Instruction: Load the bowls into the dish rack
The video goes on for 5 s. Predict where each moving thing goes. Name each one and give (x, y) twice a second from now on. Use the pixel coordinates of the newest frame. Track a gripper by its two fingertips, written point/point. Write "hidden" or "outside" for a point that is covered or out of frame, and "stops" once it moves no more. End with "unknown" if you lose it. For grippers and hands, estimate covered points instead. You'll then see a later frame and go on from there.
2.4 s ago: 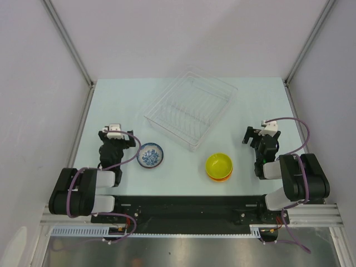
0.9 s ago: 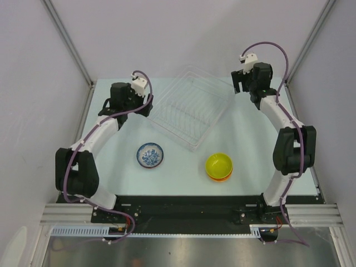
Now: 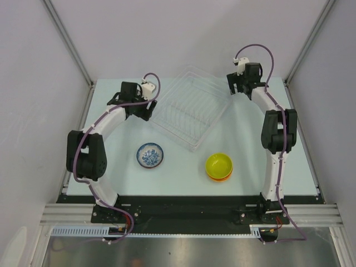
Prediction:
robot's left gripper: (139, 108)/(151, 116) (138, 100)/(150, 108) (141, 89)/(152, 97) (143, 80)/(155, 89) (146, 78)/(158, 87) (146, 77)/(159, 86) (150, 75)/(162, 85) (151, 75)/(163, 85) (142, 70)/(157, 81) (121, 116)/(137, 127) (124, 128)/(140, 138)
robot's right gripper: (232, 89)/(247, 83) (234, 92)/(249, 86) (236, 104)/(251, 96) (232, 120)/(246, 111) (230, 122)/(244, 112) (228, 123)/(242, 113) (224, 122)/(238, 112) (221, 125)/(235, 115) (227, 121)/(242, 112) (225, 114)/(241, 105) (227, 111)/(243, 101)

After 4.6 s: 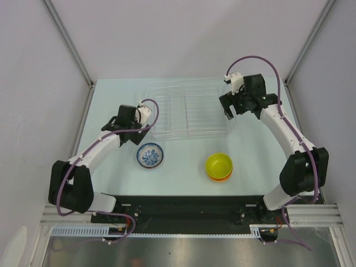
blue floral bowl: (150, 155) (150, 155) (150, 155) (150, 155) (150, 155) (151, 156) (150, 159) (149, 158) (149, 149) (149, 133) (164, 121)
robot's left gripper: (122, 126)/(137, 137) (126, 129)/(141, 139) (133, 144)/(143, 153) (138, 150)/(144, 157) (139, 151)/(144, 156) (139, 151)/(143, 155) (142, 151)/(142, 151) (142, 148)/(142, 148) (141, 143)/(141, 143) (141, 122)/(141, 122) (156, 112)/(156, 112)
robot's right gripper: (226, 113)/(241, 103) (227, 111)/(243, 101) (226, 112)/(243, 102) (225, 115)/(241, 105) (224, 116)/(240, 106) (223, 117)/(239, 107) (222, 118)/(238, 107) (222, 118)/(238, 107) (222, 118)/(238, 107) (216, 119)/(230, 108) (193, 117)/(203, 108)

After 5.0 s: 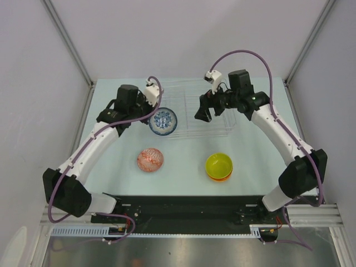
blue floral bowl: (163, 121) (173, 121) (175, 121) (176, 121) (179, 116) (182, 102) (180, 86) (179, 78) (177, 79) (177, 84) (176, 87)
robot's left gripper: (154, 113)/(154, 113) (166, 111)/(166, 111) (167, 112)/(167, 112) (169, 112)/(169, 112) (156, 99)/(171, 110) (130, 108)/(148, 118) (126, 119)/(143, 129) stops
robot's right gripper: (195, 116)/(206, 106) (184, 119)/(193, 109) (182, 120)/(187, 114) (185, 115)/(185, 115) (186, 115)/(186, 115) (191, 92)/(191, 92) (186, 82)/(186, 82) (185, 73)/(185, 73) (181, 75)/(181, 75) (180, 80)/(180, 80) (179, 83)/(179, 83)

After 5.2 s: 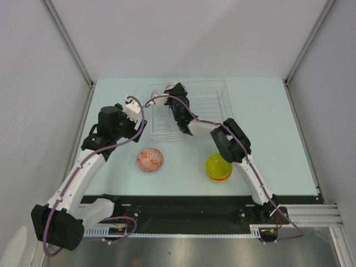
blue floral bowl: (176, 88) (176, 93) hidden hidden (176, 98) stops
red patterned bowl with blue zigzag exterior: (150, 160) (150, 160) (150, 160) (150, 160) (150, 160) (150, 160) (148, 162) (149, 164) (152, 151) (154, 138) (155, 134)
robot's left gripper: (125, 119)/(142, 129) (125, 119)/(142, 129) (126, 119)/(142, 129) (125, 118)/(142, 128) (131, 130)/(145, 142) (132, 146)/(144, 158) (136, 155)/(144, 164) (145, 160)/(145, 160) (141, 146)/(141, 146) (148, 132)/(148, 132) (149, 125)/(149, 125)
robot's right gripper: (178, 85)/(178, 84) (175, 97)/(176, 87) (176, 99)/(178, 85) (178, 106)/(178, 90) (191, 99)/(196, 81) (208, 106)/(219, 89) (208, 123)/(218, 106) (205, 139)/(213, 122) (194, 137)/(202, 122) (172, 130)/(180, 116) (163, 137)/(170, 125)

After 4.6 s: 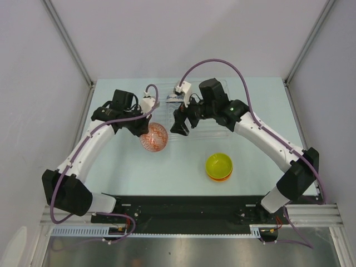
red patterned bowl with blue zigzag exterior: (154, 137) (155, 134) (156, 130) (159, 128) (161, 127) (170, 116) (177, 105) (178, 102) (177, 104) (176, 107) hidden
robot's left gripper: (148, 131)/(148, 131) (149, 125)/(149, 125) (149, 125)/(149, 125) (148, 123)/(151, 124) (143, 116)/(153, 124) (126, 111)/(144, 123) (125, 118)/(143, 129) stops
robot's right gripper: (171, 131)/(178, 117) (163, 137)/(170, 125) (160, 129)/(167, 120) (165, 120)/(165, 120) (165, 121)/(165, 121) (178, 102)/(178, 102) (183, 90)/(183, 90) (183, 94)/(183, 94) (179, 98)/(179, 98) (178, 101)/(178, 100) (176, 111)/(176, 108)

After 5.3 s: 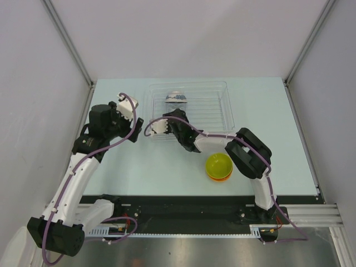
clear wire dish rack: (190, 111) (190, 111) (190, 111) (190, 111) (190, 111) (189, 111) (186, 111) (183, 112) stops
red patterned bowl with blue zigzag exterior: hidden hidden hidden (176, 116) (176, 116) (175, 116) (172, 116) (169, 117) stops
lime green bowl: (219, 166) (219, 166) (219, 166) (219, 166) (219, 166) (219, 166) (219, 166) (221, 168) (219, 165) (214, 153) (205, 122)
robot's left gripper: (123, 118)/(141, 128) (123, 118)/(141, 128) (127, 118)/(143, 129) (132, 107)/(148, 116) (134, 107)/(149, 115) (133, 107)/(149, 115) (129, 107)/(145, 115) (126, 108)/(142, 115) (126, 109)/(142, 117) (125, 108)/(141, 116) (122, 104)/(139, 113)
robot's right gripper: (177, 117)/(177, 110) (174, 122)/(175, 106) (178, 123)/(182, 107) (216, 119)/(224, 108) (227, 145)/(232, 137) (228, 159)/(231, 151) (225, 161)/(227, 156) (225, 159)/(226, 158) (223, 154)/(223, 154) (218, 142)/(218, 142) (211, 109)/(211, 109)

